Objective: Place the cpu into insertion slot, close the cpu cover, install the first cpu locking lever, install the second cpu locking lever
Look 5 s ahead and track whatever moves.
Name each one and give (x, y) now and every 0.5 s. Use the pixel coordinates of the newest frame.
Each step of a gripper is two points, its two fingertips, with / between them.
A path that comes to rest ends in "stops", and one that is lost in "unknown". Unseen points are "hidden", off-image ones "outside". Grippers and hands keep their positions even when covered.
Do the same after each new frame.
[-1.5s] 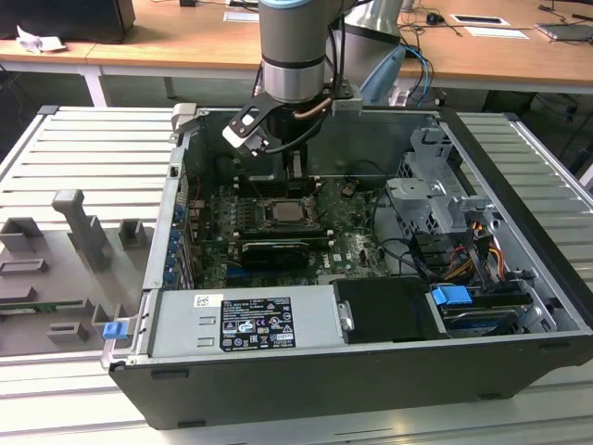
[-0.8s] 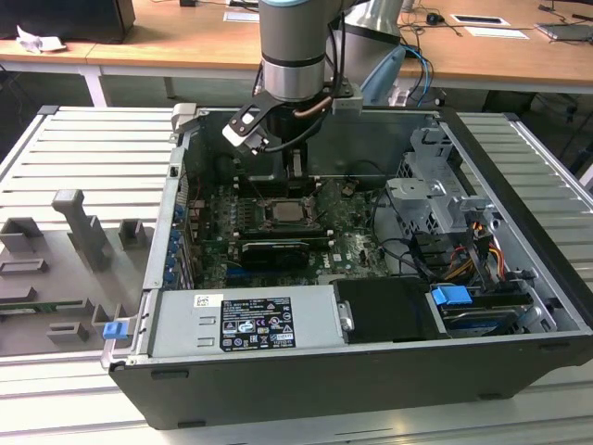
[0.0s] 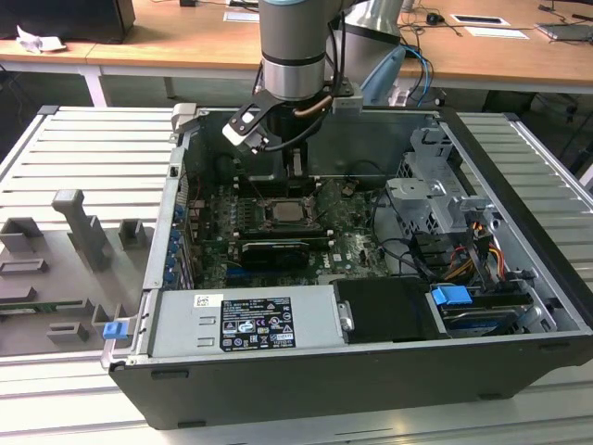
gripper: (294, 199)/(294, 198) (294, 195)/(294, 194) (295, 192)/(295, 192) (295, 191)/(295, 191) (295, 190)/(295, 190) (295, 190)/(295, 190) (295, 189)/(295, 188) (297, 188)/(297, 188) (298, 185)/(298, 185) stops

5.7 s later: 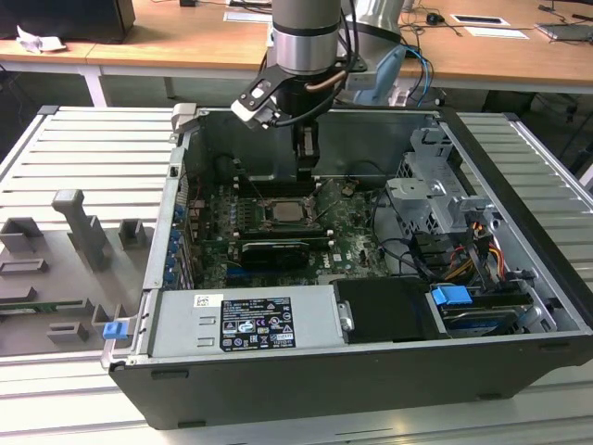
gripper: (303, 183)/(303, 183) (306, 183)/(306, 183) (310, 183)/(310, 183) (312, 183)/(311, 183) (313, 183)/(313, 183) (315, 183)/(315, 183) (317, 183)/(317, 183) (318, 183)/(318, 183) (320, 183)/(320, 182) (323, 183)/(323, 182) (328, 183)/(328, 182)

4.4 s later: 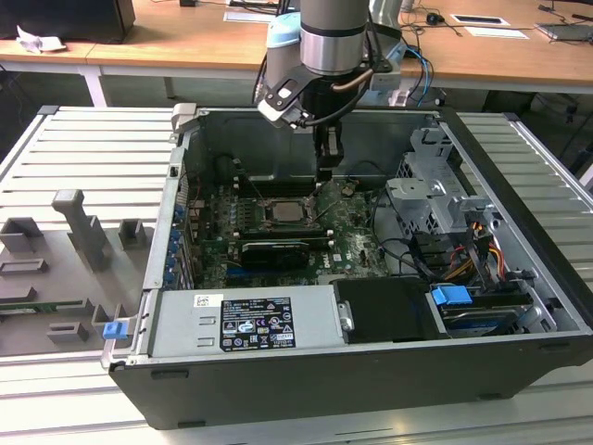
gripper: (323, 183)/(323, 182) (326, 183)/(326, 182) (332, 183)/(332, 183) (334, 183)/(334, 183) (342, 185)/(342, 184) (346, 188)/(346, 188) (344, 193)/(344, 193) (341, 193)/(340, 193) (337, 193)/(337, 193) stops

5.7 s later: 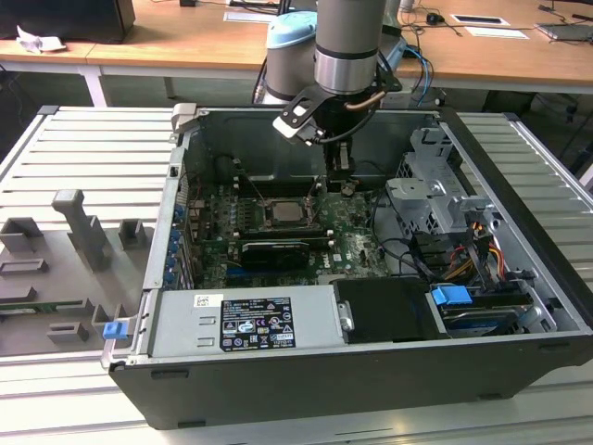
metal cpu cover: (314, 196) (313, 196) (313, 196) (312, 196) (311, 196) (311, 196) (310, 196) (309, 196) (308, 196) (307, 196) (301, 201)
gripper: (333, 193)/(333, 193) (331, 194)/(331, 193) (330, 194)/(330, 193) (328, 194)/(328, 193) (327, 194)/(327, 193) (326, 194)/(326, 193) (325, 194)/(325, 193) (324, 194)/(324, 193) stops

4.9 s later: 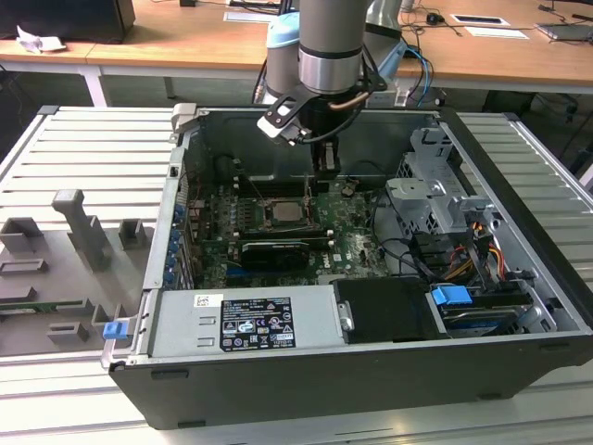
metal cpu cover: (307, 196) (288, 211) stops
gripper: (320, 194)/(320, 193) (319, 194)/(319, 194) (315, 194)/(315, 194) (309, 194)/(309, 194) (300, 196)/(300, 195) (292, 196)/(292, 196) (287, 196)/(287, 196) stops

